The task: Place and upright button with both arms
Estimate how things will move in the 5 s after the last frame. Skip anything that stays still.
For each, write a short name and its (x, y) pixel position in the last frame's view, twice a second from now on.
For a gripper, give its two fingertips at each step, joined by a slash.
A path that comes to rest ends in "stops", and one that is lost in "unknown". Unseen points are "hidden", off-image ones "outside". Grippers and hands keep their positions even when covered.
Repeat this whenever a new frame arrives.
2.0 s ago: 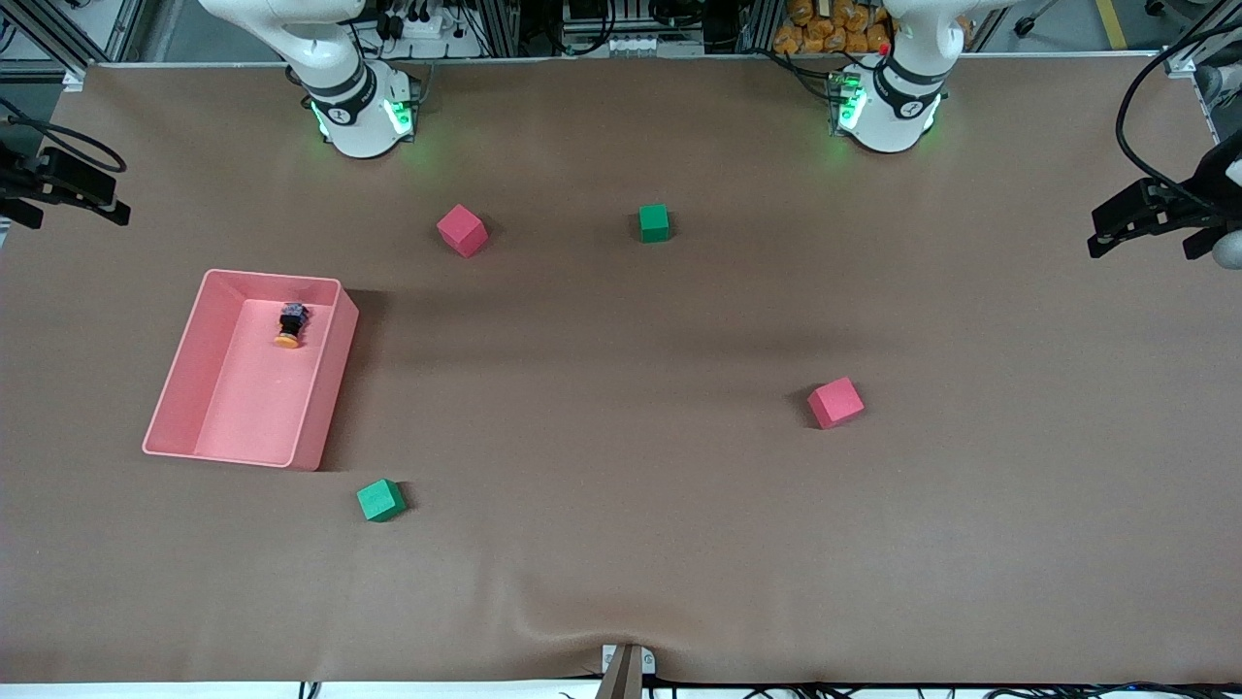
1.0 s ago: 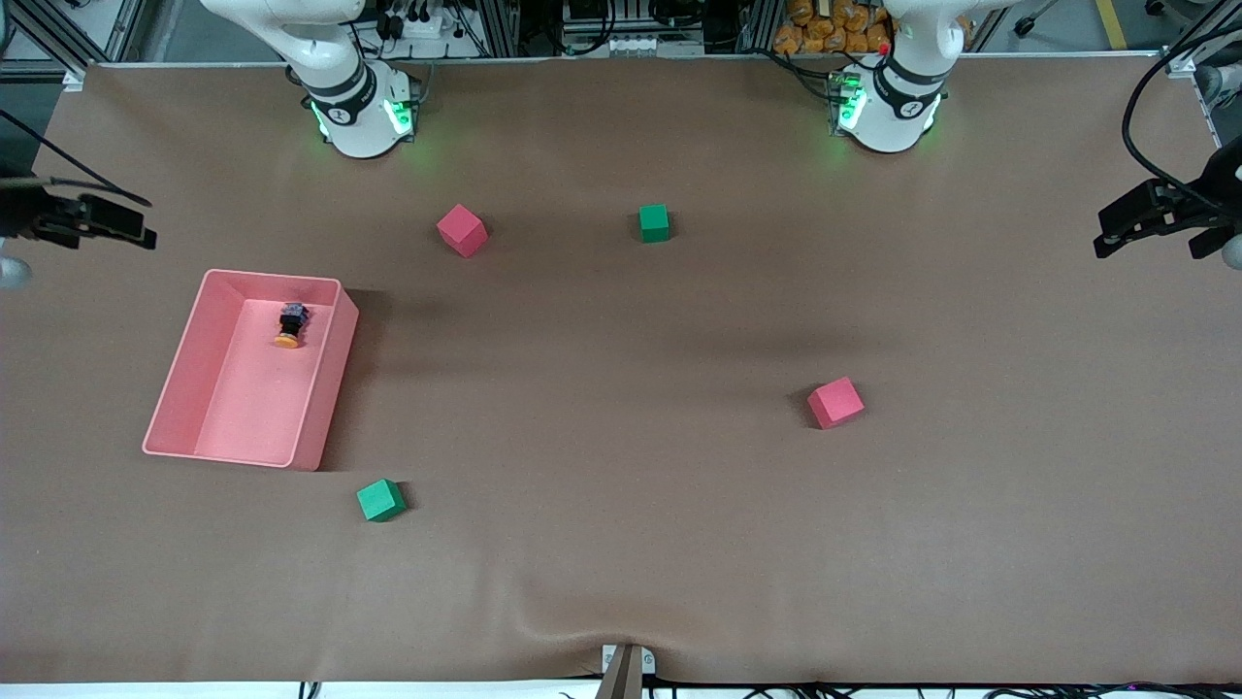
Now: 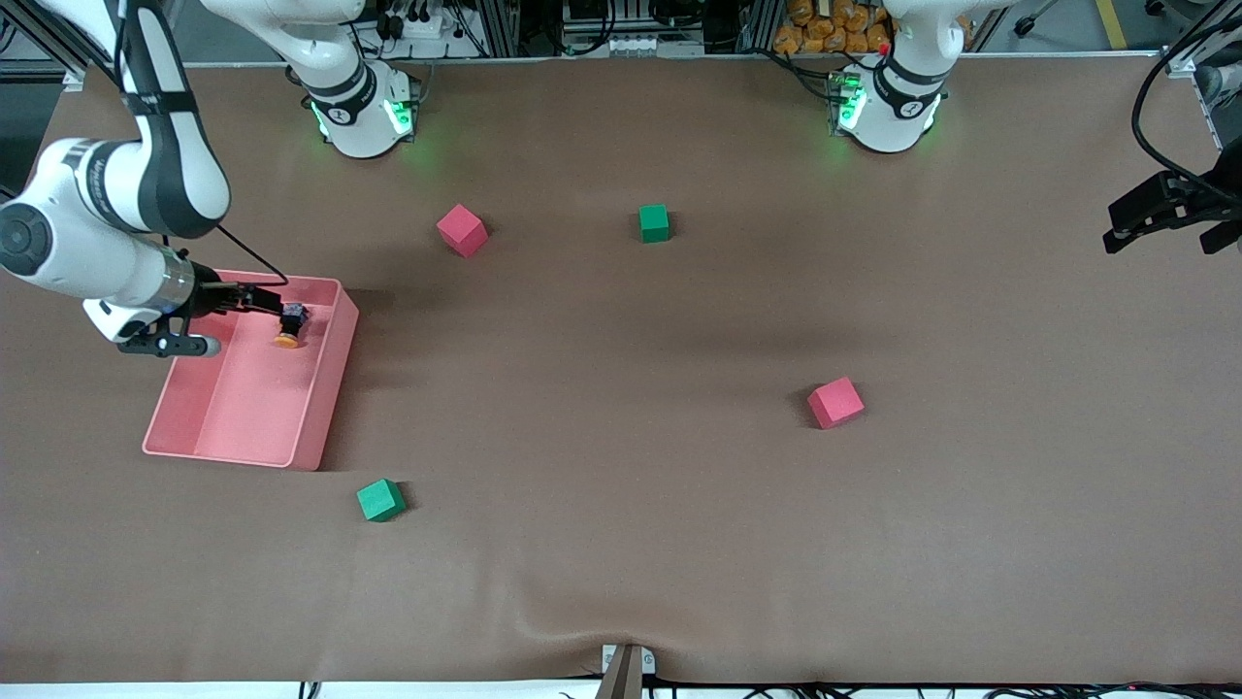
robot's left gripper: (1110, 247)/(1200, 246) (1107, 246)/(1197, 246) (1107, 246)/(1198, 246) (1104, 248)/(1193, 248) (1087, 259)/(1174, 260) stops
robot's right gripper: (225, 308)/(277, 309) (243, 325)/(293, 327) (255, 347)/(304, 348) (262, 348)/(310, 348) (269, 340)/(316, 340) (271, 340)/(317, 340) (274, 336)/(320, 336) (274, 322)/(321, 322) stops

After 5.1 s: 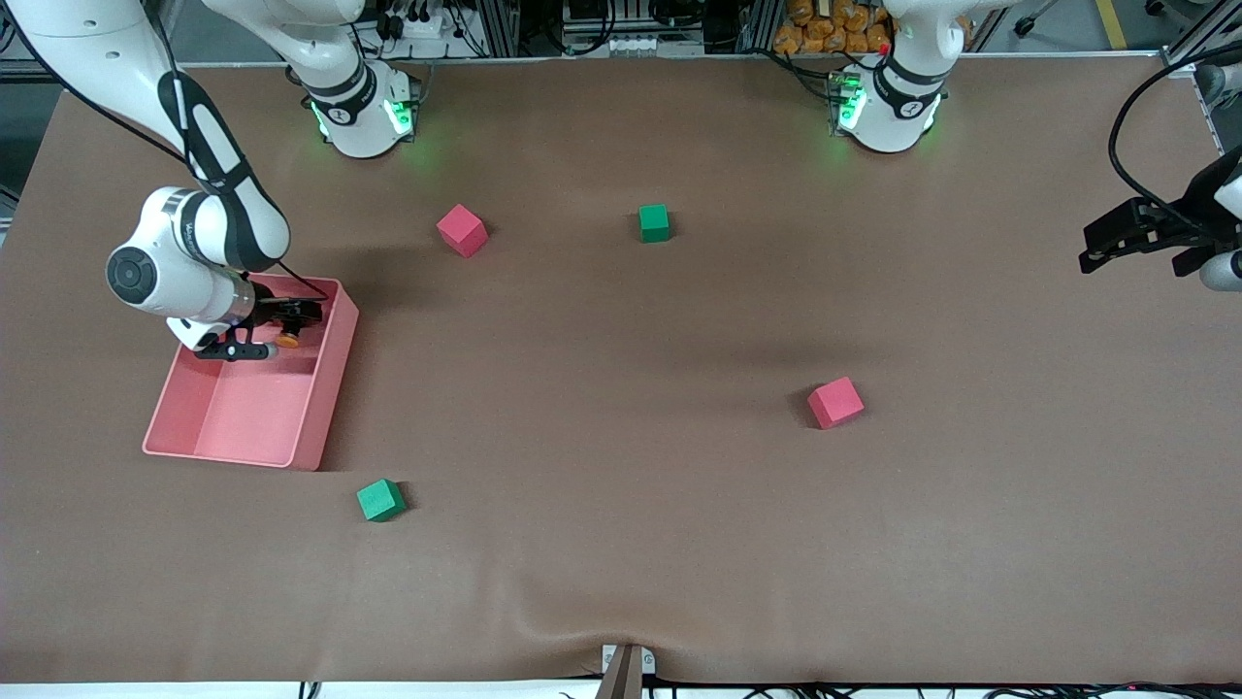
black push button with orange cap: (291, 324) (291, 324) (293, 326) (292, 329) (280, 345) (255, 365) (259, 383) (354, 379) (476, 387) (609, 362) (659, 359)
robot's left gripper: (1086, 267)/(1172, 268) (1079, 273)/(1166, 276) (1052, 292)/(1135, 298) (1045, 310)/(1126, 316) (1041, 318)/(1122, 323) (1032, 319)/(1112, 325) (999, 332)/(1077, 341) (993, 339)/(1070, 349) stops
robot's right gripper: (271, 315)/(316, 315) (276, 311)/(320, 309) (277, 311)/(320, 308) (294, 311)/(315, 309) (283, 327)/(302, 326) (255, 347)/(276, 344) (244, 369)/(267, 360) (332, 374)/(355, 358) (459, 386)/(480, 367) (594, 363)/(613, 347) (649, 355)/(670, 345)

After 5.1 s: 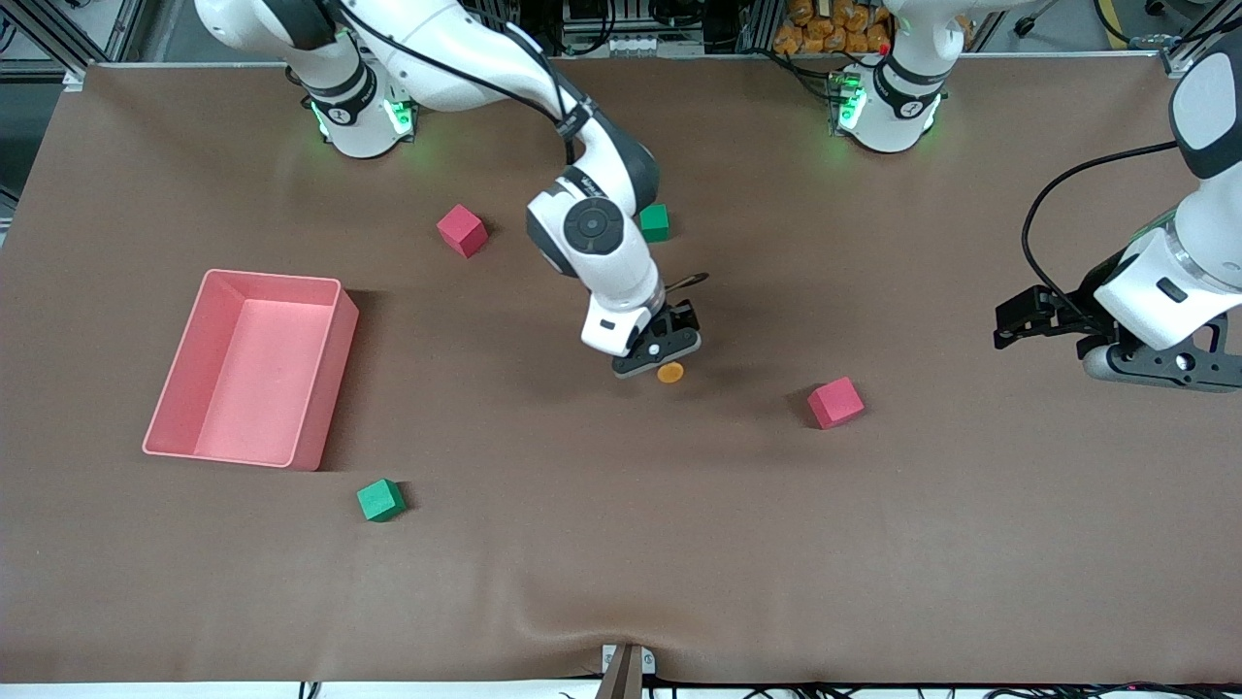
black push button with orange cap: (664, 359) (678, 347) (692, 335) (701, 340) stops
robot's left gripper: (999, 343)/(1076, 352) (972, 352)/(1046, 359) (896, 357)/(967, 360) (818, 366)/(884, 360) (793, 367)/(853, 360) (754, 362)/(809, 355) (718, 348)/(772, 339) (710, 345)/(764, 335) (691, 334)/(742, 326) (689, 330)/(733, 323) (686, 330)/(724, 324)
robot's right gripper: (654, 354)/(676, 345) (678, 342)/(699, 336) (684, 327)/(705, 322) (678, 331)/(719, 318) (663, 350)/(714, 337) (561, 366)/(621, 353) (369, 371)/(437, 357) (237, 326)/(308, 318) (124, 287)/(198, 284) (87, 259)/(165, 257) (66, 234)/(145, 235)

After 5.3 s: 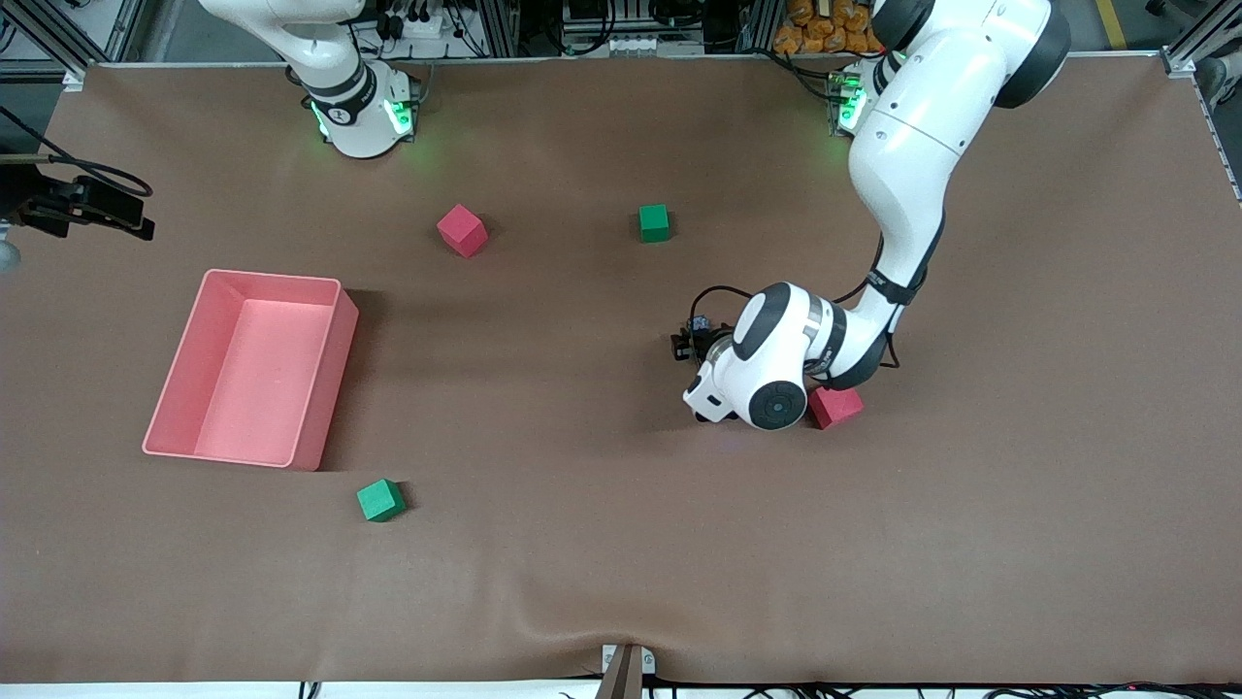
black push button with orange cap: (701, 340) (701, 340) (701, 340) (701, 340) (701, 340) (700, 344) (691, 355) (670, 368) hidden hidden (635, 390)
robot's left gripper: (683, 333)/(720, 327) (682, 334)/(719, 328) (683, 334)/(718, 329) (685, 334)/(719, 329) (687, 334)/(715, 330) (689, 339)/(710, 335) (679, 355)/(701, 349) (658, 370)/(680, 364) (622, 377)/(645, 371) (624, 385)/(648, 379) (617, 391)/(640, 385)
robot's right gripper: (71, 229)/(149, 231) (63, 239)/(142, 243) (56, 259)/(136, 264) (30, 257)/(110, 264) (19, 276)/(99, 284) stops

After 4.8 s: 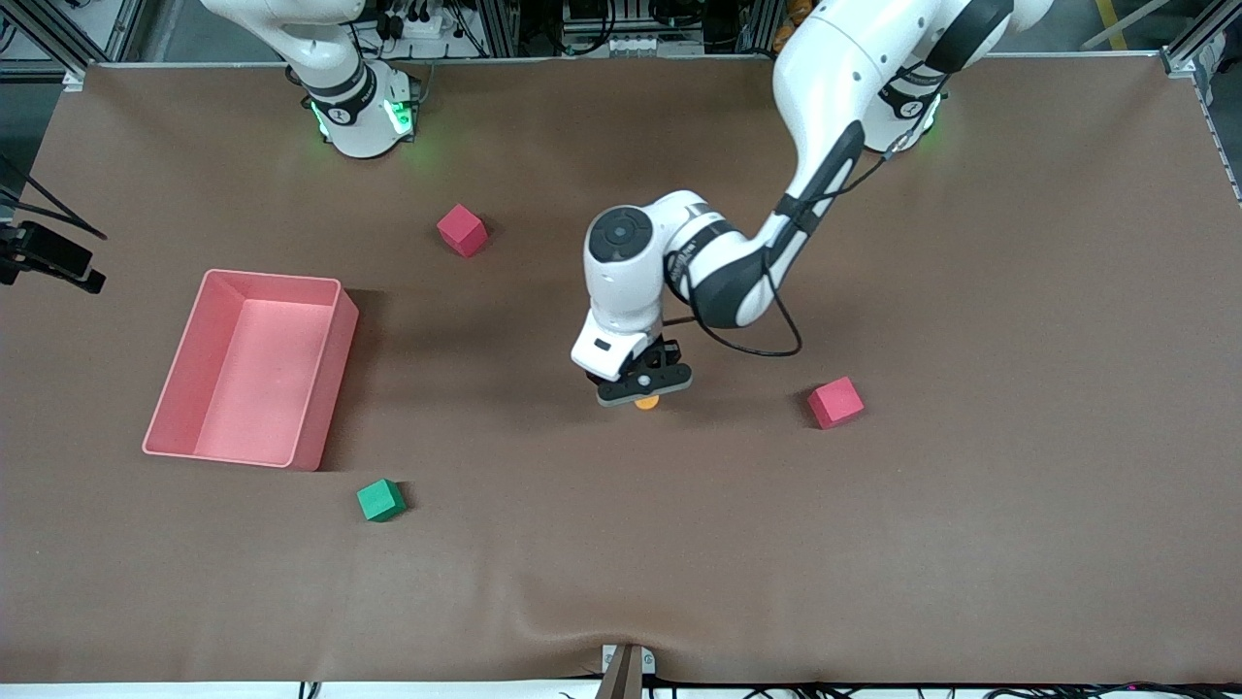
robot's left gripper: (622, 391)/(646, 385) (614, 392)/(637, 385) (616, 396)/(637, 389) (618, 400)/(639, 393) (598, 398)/(644, 382) (583, 377)/(631, 356) (589, 353)/(641, 326) (688, 366)/(750, 336) (872, 391)/(938, 355) (984, 360)/(1060, 330) (1038, 335)/(1122, 311)

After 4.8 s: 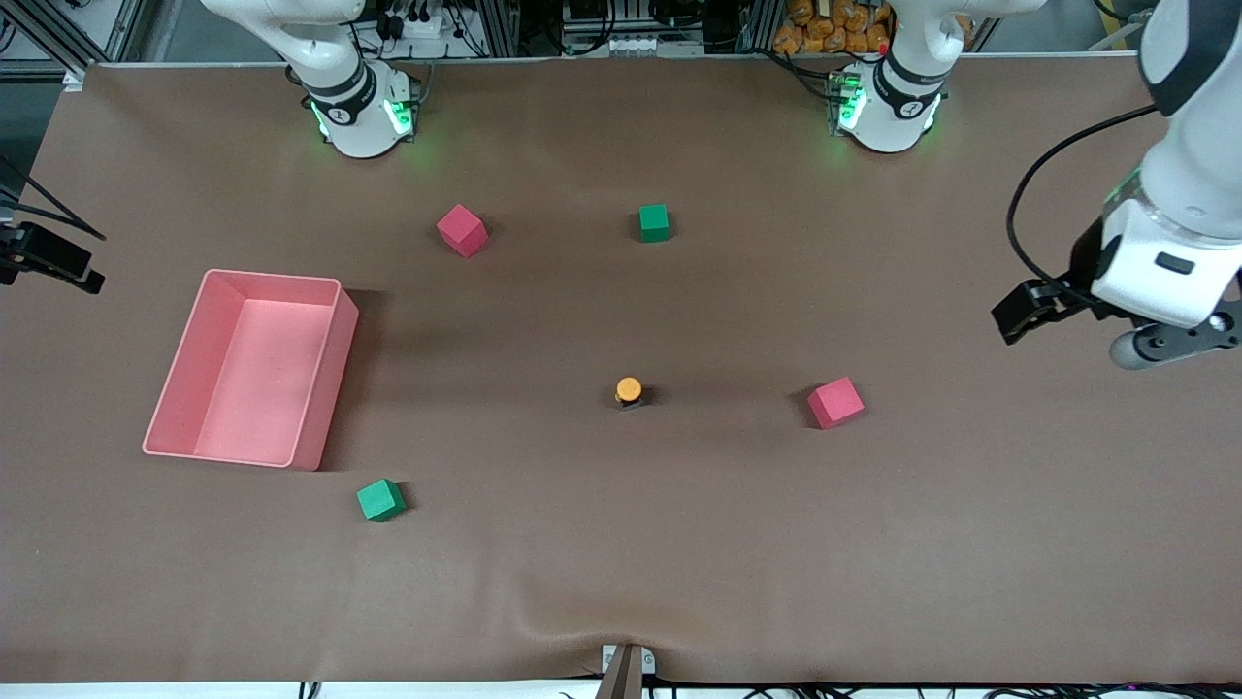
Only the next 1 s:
robot's left gripper: (1011, 337)/(1093, 313) (1068, 303)/(1156, 283) (1071, 249)/(1153, 234)

